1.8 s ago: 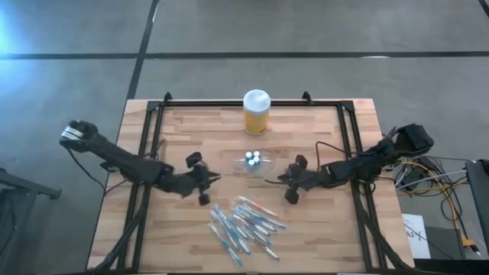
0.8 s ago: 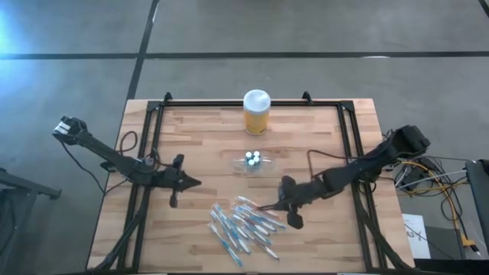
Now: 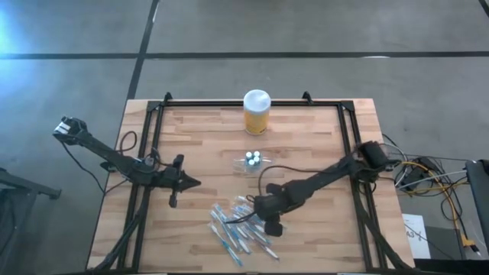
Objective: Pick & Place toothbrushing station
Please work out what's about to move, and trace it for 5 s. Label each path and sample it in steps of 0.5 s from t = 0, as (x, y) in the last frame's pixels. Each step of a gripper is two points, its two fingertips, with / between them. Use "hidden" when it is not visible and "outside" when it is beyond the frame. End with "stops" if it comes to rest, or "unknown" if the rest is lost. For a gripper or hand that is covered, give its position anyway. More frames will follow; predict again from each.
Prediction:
blue wrapped toothbrush: (264, 216) (264, 212) (264, 211) (264, 206) (264, 197) (265, 179) (265, 162) (265, 152) (263, 155) (262, 154) (261, 150)
robot's right gripper: (265, 219)/(265, 213) (263, 218)/(264, 212) (265, 217)/(265, 212) (265, 214)/(265, 213) (261, 206)/(261, 206) (263, 167)/(263, 167) (266, 149)/(266, 149) (265, 150)/(265, 150) (263, 152)/(263, 152) (261, 156)/(264, 152) (264, 157)/(268, 151)

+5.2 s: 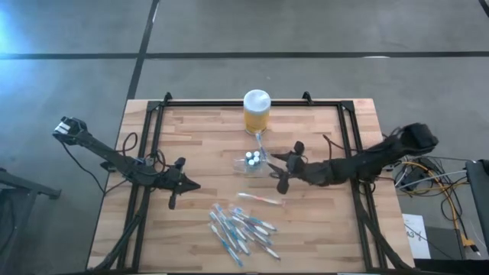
blue wrapped toothbrush: (256, 220) (256, 220) (256, 220) (255, 220) (253, 219) (248, 218) (237, 212) (239, 192) (238, 187) stops
robot's left gripper: (199, 186)/(199, 187) (199, 186)/(199, 187) (199, 186)/(199, 187) (199, 186)/(199, 187) (199, 186)/(199, 187) (199, 186)/(199, 186) (202, 188)/(202, 189) (218, 176)/(218, 186) (229, 175)/(229, 188) (235, 178)/(235, 190) (236, 180)/(236, 186)
robot's right gripper: (267, 163)/(271, 156) (259, 204)/(260, 196) (248, 219)/(248, 211) (254, 219)/(254, 212) (258, 214)/(258, 208) (250, 214)/(250, 214) (240, 204)/(240, 204) (238, 189)/(238, 189) (236, 187)/(236, 187) stops

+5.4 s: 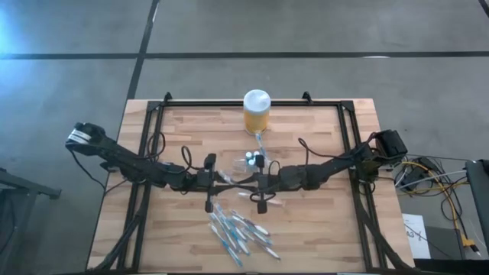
blue wrapped toothbrush: (237, 185) (231, 184) (213, 174) (215, 176) (217, 177) (218, 178) (219, 178) (220, 180) (222, 181) (223, 181) (219, 177)
robot's left gripper: (236, 183)/(236, 184) (232, 183)/(232, 184) (210, 172)/(210, 173) (217, 175)/(217, 176) (217, 176)/(217, 178) (218, 175)/(218, 176) (222, 178)/(222, 180) (229, 184)/(229, 185) (230, 185)/(230, 187) (230, 185)/(230, 187) (224, 180)/(224, 181)
robot's right gripper: (235, 184)/(235, 183) (237, 185)/(237, 177) (245, 184)/(245, 178) (231, 189)/(231, 186) (230, 188)/(230, 186) (230, 187)/(230, 187) (229, 187)/(229, 187) (228, 186)/(228, 186) (228, 185)/(228, 185) (227, 184)/(227, 184) (234, 187)/(234, 186)

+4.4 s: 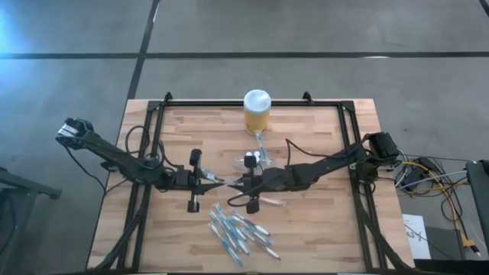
blue wrapped toothbrush: (223, 182) (221, 179) (214, 170) (225, 157) (233, 158) (239, 158) (235, 159) (232, 160) stops
robot's left gripper: (230, 185)/(230, 187) (226, 181)/(226, 182) (217, 168)/(217, 169) (226, 155)/(226, 156) (237, 154)/(237, 155) (240, 154)/(240, 156) (237, 150)/(239, 157) (225, 138)/(229, 153) (197, 137)/(198, 152) (196, 155)/(196, 156) (194, 164)/(194, 164)
robot's right gripper: (227, 184)/(227, 184) (231, 185)/(231, 185) (241, 187)/(241, 186) (251, 197)/(251, 196) (257, 197)/(256, 196) stops

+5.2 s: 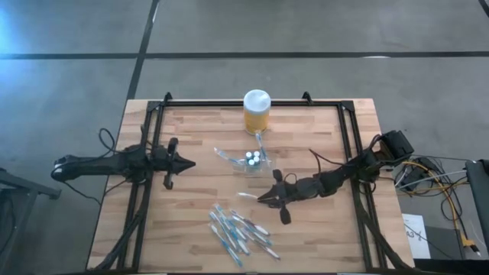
red wrapped toothbrush: (260, 199) (260, 199) (260, 199) (260, 199) (260, 199) (260, 199) (257, 200) (257, 202) (279, 182) (300, 169) (306, 166)
robot's right gripper: (258, 201)/(257, 199) (260, 208)/(260, 207) (262, 206)/(262, 204) (265, 202)/(266, 195) (256, 201)/(259, 192) (253, 200)/(254, 193) (251, 199)/(252, 199) (248, 204)/(248, 203) (275, 181)/(275, 180) (300, 165)/(300, 165) (306, 163)/(306, 163)

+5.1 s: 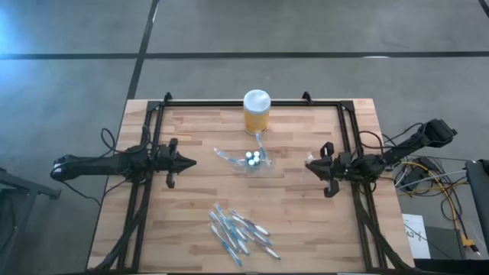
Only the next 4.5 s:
red wrapped toothbrush: (306, 166) (289, 162) (274, 154) (266, 150) (265, 152) stops
robot's right gripper: (305, 164)/(305, 163) (288, 159)/(288, 158) (269, 146)/(269, 145) (267, 145)/(267, 145) (265, 149)/(266, 148) (265, 152)/(265, 151) (264, 152)/(266, 149) (274, 162)/(275, 156) (289, 171)/(289, 170) (299, 192)/(299, 192)

